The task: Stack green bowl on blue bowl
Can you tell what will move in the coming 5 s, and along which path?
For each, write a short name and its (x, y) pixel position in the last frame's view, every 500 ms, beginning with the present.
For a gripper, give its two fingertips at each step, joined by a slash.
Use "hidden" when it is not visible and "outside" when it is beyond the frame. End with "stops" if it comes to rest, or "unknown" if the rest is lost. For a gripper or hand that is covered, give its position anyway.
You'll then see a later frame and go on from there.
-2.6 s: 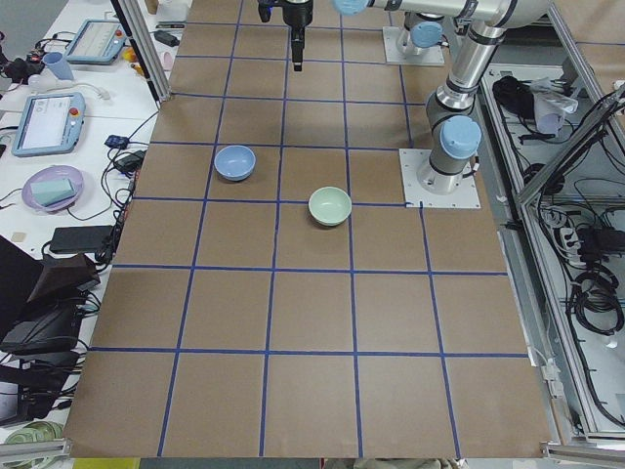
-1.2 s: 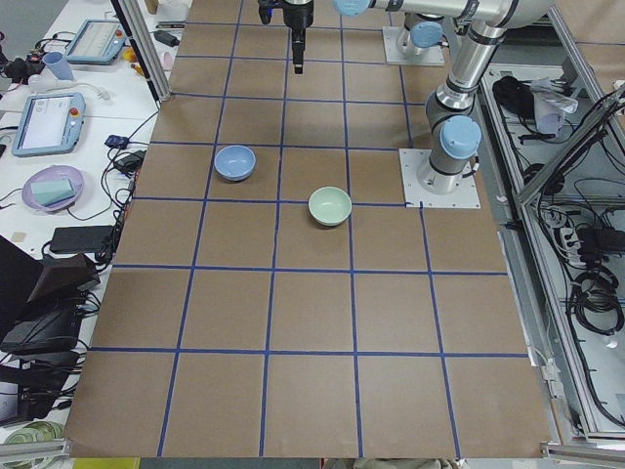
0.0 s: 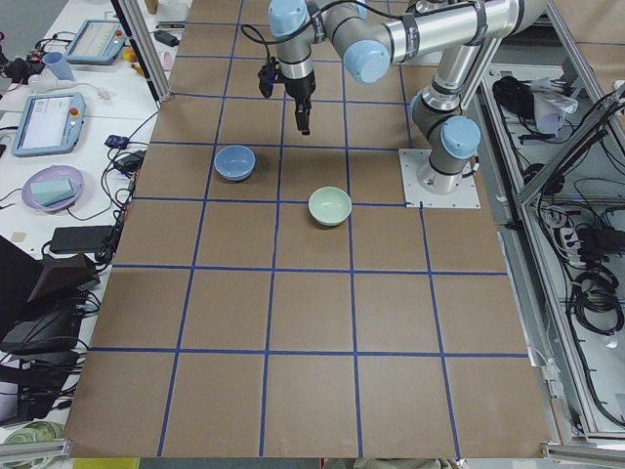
robot's left gripper: (308, 142)/(309, 117) (316, 196)/(318, 170) (324, 226)/(326, 201) (330, 235)/(331, 210) (331, 238)/(332, 213) (331, 238)/(332, 214) (331, 236)/(332, 216) (331, 229)/(331, 224) stops

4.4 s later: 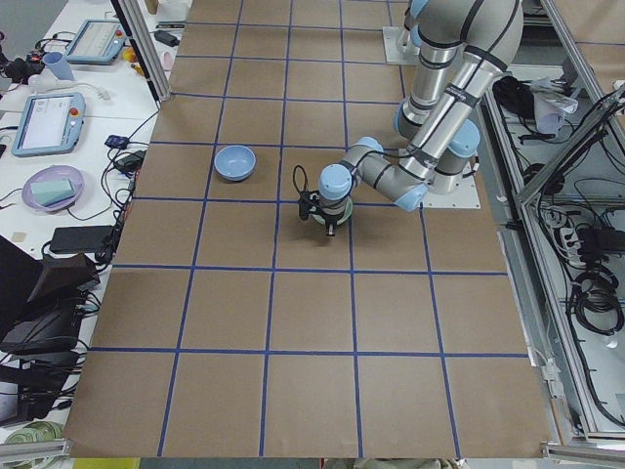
green bowl: (331, 206) (330, 205) (326, 202) (321, 197) (305, 182) (280, 163) (250, 142) (232, 138) (230, 144) (232, 150) (233, 157)
robot's left gripper: (330, 229)/(330, 224) (329, 229)/(330, 224) (325, 227)/(325, 223) (320, 219)/(321, 216) (300, 202)/(301, 199) (269, 175)/(269, 172) (247, 161)/(247, 158) (231, 161)/(231, 158) (229, 165)/(229, 162) stops

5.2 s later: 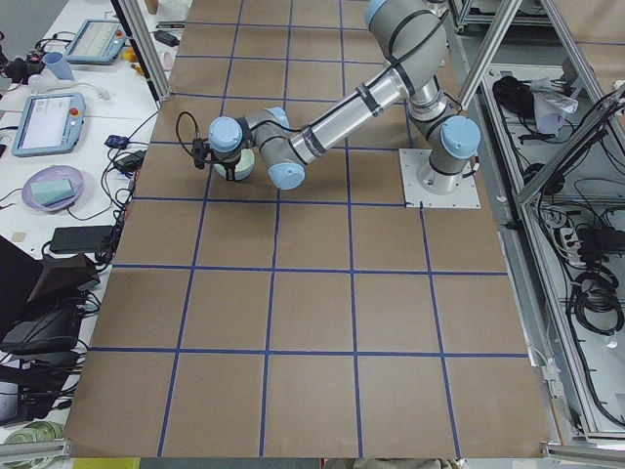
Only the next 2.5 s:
robot's left gripper: (231, 173)/(230, 161) (230, 172)/(228, 146) (245, 142)/(247, 119) (269, 97)/(271, 77) (285, 78)/(287, 58) (290, 74)/(292, 55)

